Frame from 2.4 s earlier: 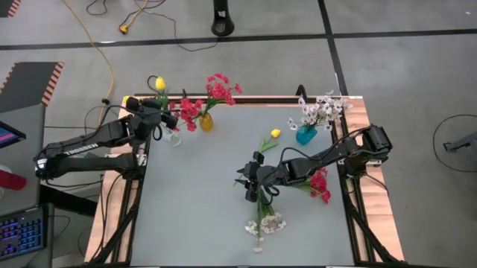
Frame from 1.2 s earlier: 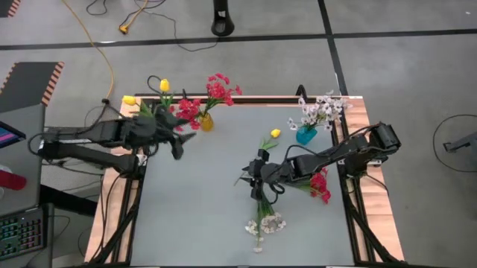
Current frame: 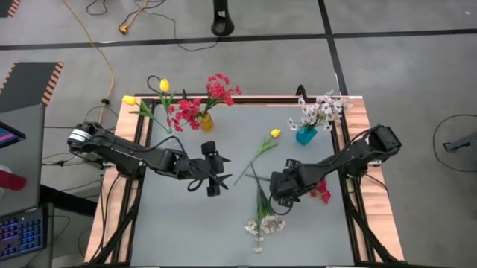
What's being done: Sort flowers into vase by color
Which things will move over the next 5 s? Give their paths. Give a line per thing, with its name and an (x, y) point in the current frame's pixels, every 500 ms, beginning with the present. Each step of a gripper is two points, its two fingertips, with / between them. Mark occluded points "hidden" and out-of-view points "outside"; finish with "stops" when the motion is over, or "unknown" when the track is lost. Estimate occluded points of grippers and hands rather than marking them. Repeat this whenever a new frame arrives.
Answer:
red flower bunch: (301, 185) (298, 186) (295, 186) (283, 182) (265, 174) (250, 176) (241, 179) (240, 178) (241, 176) (242, 175) (244, 173)
robot's left gripper: (230, 161)/(231, 173) (230, 161)/(232, 174) (230, 161)/(232, 174) (230, 169)/(232, 181) (230, 176)/(231, 187) (233, 176)/(236, 186) (235, 177)/(238, 185) (235, 179)/(239, 185) (238, 178)/(241, 184) (239, 180)/(240, 183) (240, 180)/(241, 180)
robot's right gripper: (282, 187)/(284, 179) (289, 185)/(291, 178) (288, 185)/(288, 184) (273, 189)/(272, 187) (260, 186)/(259, 185) (242, 195)/(241, 194) (237, 196)/(236, 196) (236, 194)/(235, 194) (236, 192)/(235, 192) (233, 189)/(233, 189) (234, 190)/(231, 188)

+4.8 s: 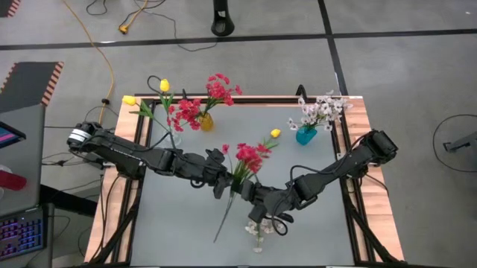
red flower bunch: (243, 175) (245, 170) (246, 159) (244, 145) (234, 117) (228, 93) (221, 80) (221, 83) (216, 86) (218, 86) (209, 79)
amber glass vase: (206, 122) (206, 122) (206, 122) (206, 122) (206, 122) (206, 122) (206, 122) (206, 122) (198, 123) stops
red flower bunch: (220, 94) (220, 94) (220, 94) (220, 94) (220, 94) (220, 94) (220, 94) (220, 93) (208, 89) (209, 89) (205, 89)
robot's left gripper: (240, 180)/(240, 180) (241, 177)/(241, 177) (241, 165)/(241, 165) (236, 153)/(236, 153) (229, 123)/(229, 123) (223, 93)/(223, 94) (216, 83)/(216, 83) (213, 86)/(213, 86) (210, 90)/(211, 91) (210, 89)/(210, 90) (202, 86)/(202, 86)
robot's right gripper: (233, 190)/(232, 189) (235, 191)/(231, 186) (236, 184)/(234, 176) (239, 174)/(239, 167) (241, 176)/(243, 167) (240, 175)/(241, 165) (239, 173)/(241, 163) stops

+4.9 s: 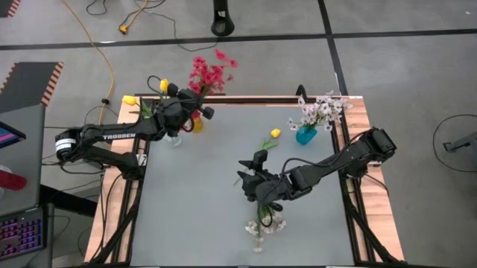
red flower bunch: (209, 79) (209, 82) (206, 81) (201, 90) (201, 92) (201, 94) (204, 97) (205, 100) (204, 104) (204, 107) (203, 109)
red flower bunch: (182, 113) (180, 115) (180, 115) (173, 117) (172, 118) stops
red flower bunch: (206, 89) (203, 89) (202, 89) (195, 91) stops
robot's left gripper: (204, 86)/(204, 86) (202, 89)/(203, 89) (202, 89)/(202, 90) (199, 96)/(200, 96) (200, 96)/(202, 98) (199, 94)/(206, 100) (195, 92)/(202, 98) (199, 103)/(205, 112) (215, 136)/(218, 145) (226, 150)/(228, 160) (250, 165)/(253, 173)
robot's right gripper: (238, 171)/(240, 161) (238, 171)/(240, 161) (238, 171)/(240, 161) (238, 171)/(240, 161) (238, 171)/(240, 161) (238, 171)/(240, 161) (238, 171)/(240, 161) (238, 171)/(240, 161) (243, 174)/(245, 163) (248, 176)/(249, 165) (254, 177)/(255, 167)

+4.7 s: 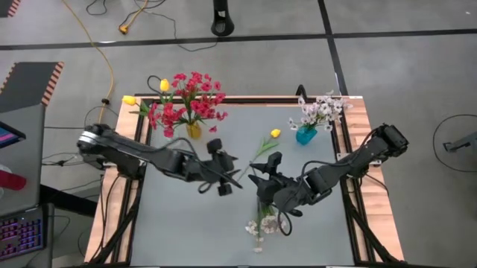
yellow tulip: (261, 151) (261, 151) (261, 151) (261, 151) (261, 151) (261, 152) (262, 153) (265, 150) (266, 141) (257, 138) (253, 149)
robot's left gripper: (236, 158)/(238, 167) (253, 170)/(255, 178) (257, 181)/(258, 190) (253, 159)/(257, 166) (253, 157)/(257, 163) (252, 153)/(256, 159) (254, 156)/(254, 157) (257, 158)/(257, 158) (254, 149)/(254, 149) (238, 145)/(238, 145) (235, 159)/(235, 159)
robot's right gripper: (249, 176)/(251, 165) (257, 179)/(258, 169) (259, 183)/(260, 173) (259, 182)/(260, 172) (259, 183)/(260, 173) (259, 183)/(260, 173) (259, 183)/(260, 173) (259, 183)/(260, 172) (259, 183)/(260, 173) (255, 176)/(257, 166) (244, 166)/(248, 155)

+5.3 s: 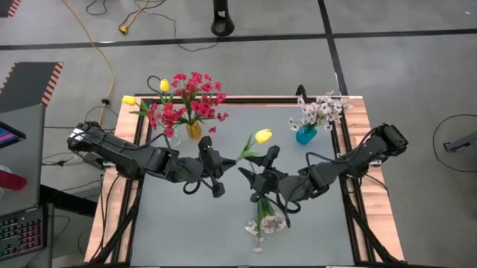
yellow tulip: (247, 150) (238, 155) (236, 149) (202, 134) (168, 125) (166, 126) (167, 125) (167, 122) (169, 121) (172, 123) (167, 123)
robot's left gripper: (235, 162)/(235, 162) (235, 163)/(235, 163) (233, 155)/(233, 155) (205, 139)/(205, 139) (173, 128)/(173, 128) (169, 126)/(169, 126) (168, 125)/(168, 125) (170, 126)/(170, 126) (168, 123)/(170, 123) stops

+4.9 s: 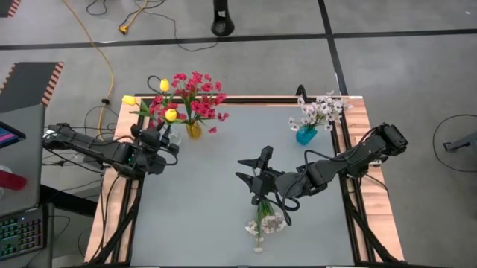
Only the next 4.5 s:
yellow tulip: (169, 123) (160, 125) (156, 132) (157, 134) (168, 132) (168, 132) (168, 132) (171, 130) stops
robot's left gripper: (166, 122)/(170, 124) (159, 126)/(164, 127) (158, 130)/(163, 131) (159, 135)/(163, 136) (159, 137)/(164, 138) (157, 129)/(161, 131) (151, 120)/(155, 123) (183, 142)/(183, 144) (201, 162)/(201, 162) (191, 149)/(191, 149)
robot's right gripper: (237, 173)/(239, 161) (237, 173)/(239, 161) (237, 173)/(239, 161) (237, 173)/(239, 161) (237, 173)/(239, 161) (237, 173)/(239, 161) (237, 173)/(239, 161) (240, 175)/(241, 163) (246, 185)/(245, 173) (254, 203)/(250, 192)

